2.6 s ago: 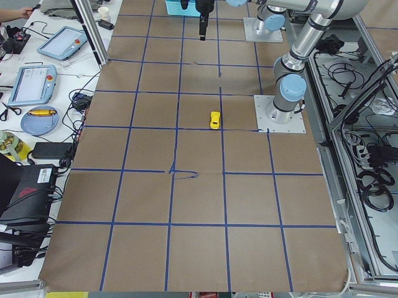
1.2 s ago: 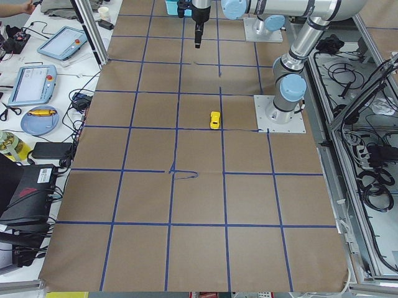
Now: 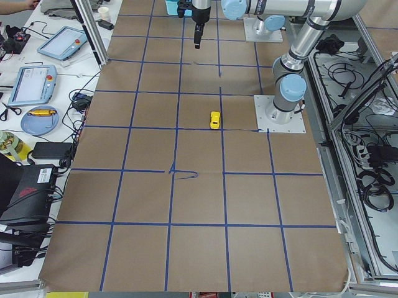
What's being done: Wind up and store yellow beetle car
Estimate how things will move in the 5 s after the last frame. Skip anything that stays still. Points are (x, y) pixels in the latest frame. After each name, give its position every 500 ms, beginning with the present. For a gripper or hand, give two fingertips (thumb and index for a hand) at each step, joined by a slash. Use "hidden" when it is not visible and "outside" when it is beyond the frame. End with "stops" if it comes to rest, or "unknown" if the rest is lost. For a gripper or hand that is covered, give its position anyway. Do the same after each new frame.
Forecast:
human hand: (34, 8)/(39, 2) (35, 7)/(39, 1) (35, 6)/(39, 1) (35, 6)/(39, 1) (32, 12)/(35, 7) (28, 18)/(32, 13) (24, 23)/(28, 18) (21, 26)/(25, 21) (20, 28)/(24, 23) (18, 29)/(22, 25) (13, 33)/(18, 30)
robot's left gripper: (198, 49)/(200, 36) (198, 49)/(202, 37) (203, 58)/(216, 49) (209, 77)/(226, 69) (211, 94)/(228, 91) (215, 107)/(231, 107) (215, 114)/(232, 115) (207, 113)/(223, 115) (207, 114)/(223, 115) (208, 116)/(223, 117) (211, 118)/(219, 118)

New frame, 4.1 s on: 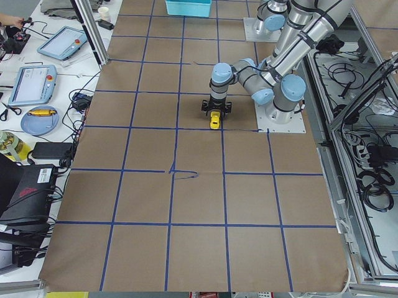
yellow beetle toy car: (215, 120) (215, 120) (214, 121) (213, 122) (213, 123) (213, 126) (213, 128) (213, 130) (213, 132) (213, 134) (213, 136)
human hand: (20, 28)/(25, 23) (17, 29)/(21, 25) (12, 34)/(17, 31) stops
robot's left gripper: (207, 115)/(223, 116) (209, 117)/(221, 118) (211, 118)/(218, 119) (210, 119)/(217, 119) (210, 119)/(217, 119) (209, 121)/(216, 121) (210, 125)/(217, 125) (209, 128)/(216, 128) (210, 131)/(217, 131) stops

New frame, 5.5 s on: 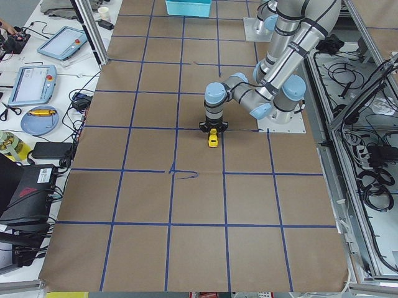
yellow beetle toy car: (213, 138) (213, 139) hidden hidden hidden hidden hidden (210, 43) stops
robot's left gripper: (210, 136)/(217, 136) (210, 137)/(217, 136) (209, 137)/(216, 137) (207, 137)/(219, 137) (205, 137)/(222, 136) (205, 136)/(222, 136) (207, 131)/(224, 128) (201, 102)/(216, 93) (199, 67)/(210, 54) (201, 47)/(205, 34) (204, 40)/(205, 28)
robot's right gripper: outside outside outside outside outside outside outside outside (206, 3)/outside (212, 16)/(201, 11) (218, 29)/(206, 27)

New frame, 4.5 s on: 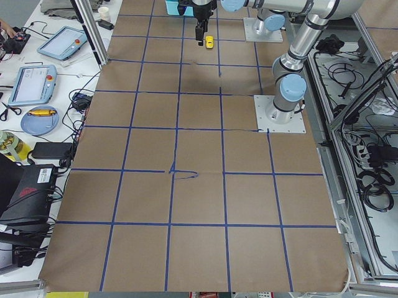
robot's left gripper: (201, 46)/(205, 33) (204, 40)/(205, 28) (201, 39)/(202, 26) (196, 38)/(197, 25) stops
robot's right gripper: (212, 17)/(201, 12) (218, 30)/(206, 28) (217, 37)/(204, 35) (214, 41)/(202, 40) (213, 43)/(203, 42) (209, 41)/(203, 41) (197, 22)/(191, 20) outside outside outside (189, 1)/(183, 1)

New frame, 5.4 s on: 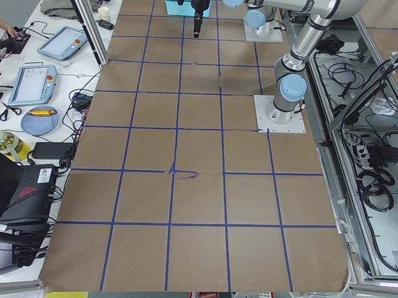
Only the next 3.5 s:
robot's right gripper: (190, 0)/outside outside outside outside outside outside outside outside

